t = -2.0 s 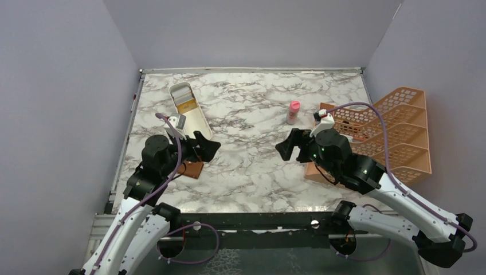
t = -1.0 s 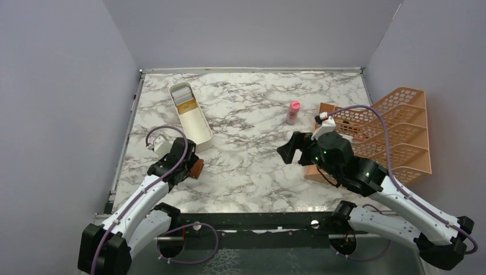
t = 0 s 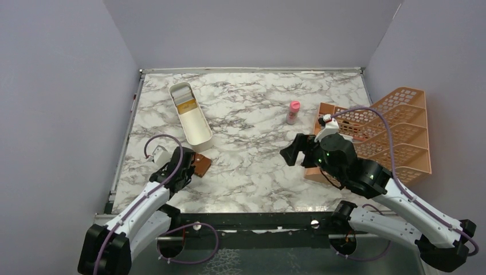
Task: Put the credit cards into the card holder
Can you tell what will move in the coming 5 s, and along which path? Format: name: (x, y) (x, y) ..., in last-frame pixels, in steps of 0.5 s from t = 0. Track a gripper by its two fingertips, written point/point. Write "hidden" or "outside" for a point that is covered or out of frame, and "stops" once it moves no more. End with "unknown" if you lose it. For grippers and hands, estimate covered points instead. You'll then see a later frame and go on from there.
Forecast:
brown leather card holder: (199, 164) (224, 171) (248, 177) (251, 178) (251, 179) (249, 177) (249, 177) (249, 177) (247, 176) (247, 175) (245, 180)
robot's left gripper: (189, 168)/(189, 168) (209, 168)/(209, 168) (239, 174)/(239, 174) (238, 170)/(241, 169) (234, 171)/(238, 169) (234, 175)/(237, 173) (239, 174)/(242, 173) (231, 166)/(234, 165) (228, 168)/(231, 167) (231, 171)/(236, 169) (234, 170)/(242, 168)
robot's right gripper: (282, 151)/(302, 150) (279, 152)/(298, 152) (269, 163)/(280, 162) (259, 178)/(265, 178) (250, 177)/(256, 177) (254, 174)/(254, 174) (255, 173)/(258, 172) (249, 173)/(257, 172) (253, 172)/(253, 172) (254, 166)/(254, 166) (254, 168)/(254, 168)

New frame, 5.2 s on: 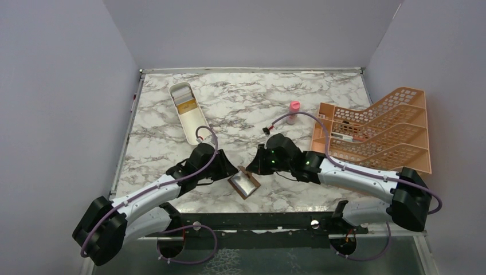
brown leather card holder: (245, 182) (247, 180) (251, 179) (252, 179) (254, 178) (256, 178) stops
robot's left gripper: (233, 172)/(238, 170) (230, 176)/(239, 174) (234, 178)/(241, 176) (243, 176)/(244, 175) (246, 174)/(246, 174) (247, 173)/(247, 173) (248, 172)/(248, 172) (251, 170)/(251, 170) (251, 171)/(252, 171) stops
robot's right gripper: (249, 168)/(249, 168) (266, 168)/(266, 168) (271, 173)/(271, 173) (272, 175)/(272, 175) (272, 176)/(272, 176) (270, 173)/(276, 174) (263, 167)/(268, 168) (262, 177)/(266, 178) (261, 177)/(265, 177) (261, 177)/(265, 177) (264, 173)/(269, 174)

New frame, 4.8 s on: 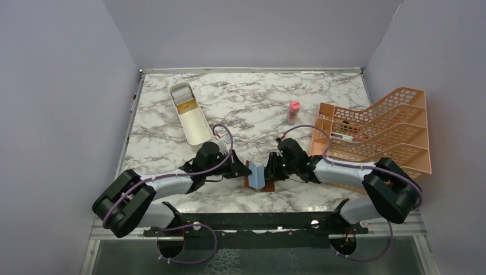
robot's left gripper: (252, 172)/(252, 172) (251, 174)/(251, 174) (253, 171)/(253, 171) (248, 171)/(249, 171) (238, 170)/(246, 168) (233, 133)/(241, 133) (190, 106)/(199, 108) (189, 99)/(196, 106) (184, 98)/(191, 107) (185, 99)/(188, 102) (187, 100)/(187, 100)
robot's right gripper: (262, 177)/(266, 177) (260, 163)/(264, 163) (251, 167)/(255, 167) (265, 175)/(268, 175) stops

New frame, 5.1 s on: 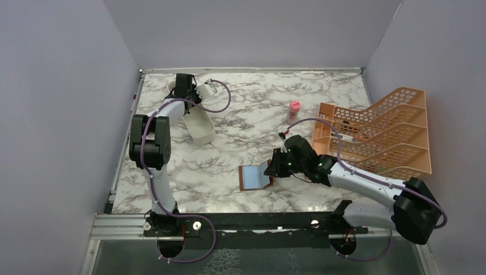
robot's left gripper: (187, 100)/(187, 100) (188, 97)/(188, 97) (189, 95)/(189, 95) (190, 96)/(190, 96) (189, 95)/(189, 95) (190, 97)/(190, 97) (190, 100)/(190, 100) (191, 99)/(191, 99) (193, 90)/(193, 90) (189, 101)/(189, 101) (185, 102)/(186, 103)

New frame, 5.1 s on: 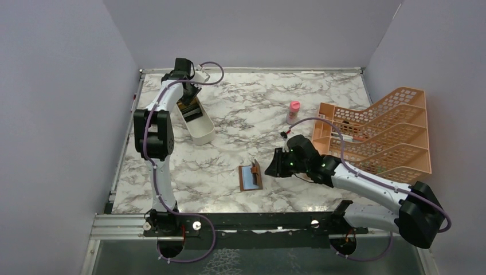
brown leather card holder: (251, 176) (251, 176) (251, 176) (251, 176) (251, 176) (251, 176) (251, 177) (261, 174) (259, 174) (265, 174) (259, 178)
silver-grey credit card: hidden hidden (181, 92) (181, 92) (180, 90) (186, 96) (202, 117) (216, 134) (225, 144) (232, 153) (232, 155)
robot's left gripper: (183, 102)/(186, 104) (174, 87)/(180, 91) (177, 82)/(182, 86) (179, 87)/(184, 91) (182, 89)/(182, 89) (184, 74)/(184, 74) (199, 112)/(199, 112) (216, 134)/(216, 134) (224, 140)/(224, 140) (226, 146)/(226, 146) (235, 154)/(235, 154)
robot's right gripper: (265, 173)/(268, 172) (264, 171)/(267, 171) (263, 171)/(265, 170) (262, 170)/(265, 170) (261, 169)/(264, 169) (253, 170)/(265, 169) (242, 173)/(259, 171) (254, 171)/(260, 170) (262, 166)/(262, 166) (263, 169)/(263, 169) (266, 171)/(266, 171)

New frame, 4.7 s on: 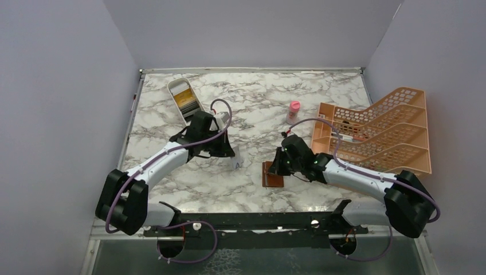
brown leather card holder: (273, 174) (250, 182) (244, 187) (245, 185) (249, 182) (252, 182) (255, 182) (256, 184) (260, 186) (263, 184) (265, 182)
silver-grey credit card: (236, 158) (229, 154) (224, 153) (229, 163) (234, 166) (234, 169) (235, 172) stops
robot's left gripper: (234, 154)/(234, 154) (230, 150)/(230, 150) (223, 148)/(223, 148) (229, 157)/(229, 157) (233, 163)/(233, 163) (232, 163)/(232, 163) (233, 168)/(233, 168) stops
robot's right gripper: (269, 170)/(269, 170) (257, 173)/(257, 173) (250, 179)/(250, 179) (258, 176)/(258, 176) (266, 174)/(266, 174) (271, 176)/(271, 176) (278, 174)/(283, 175) (250, 179)/(259, 177) (248, 185)/(259, 182) (255, 182)/(268, 179) (260, 179)/(268, 177)

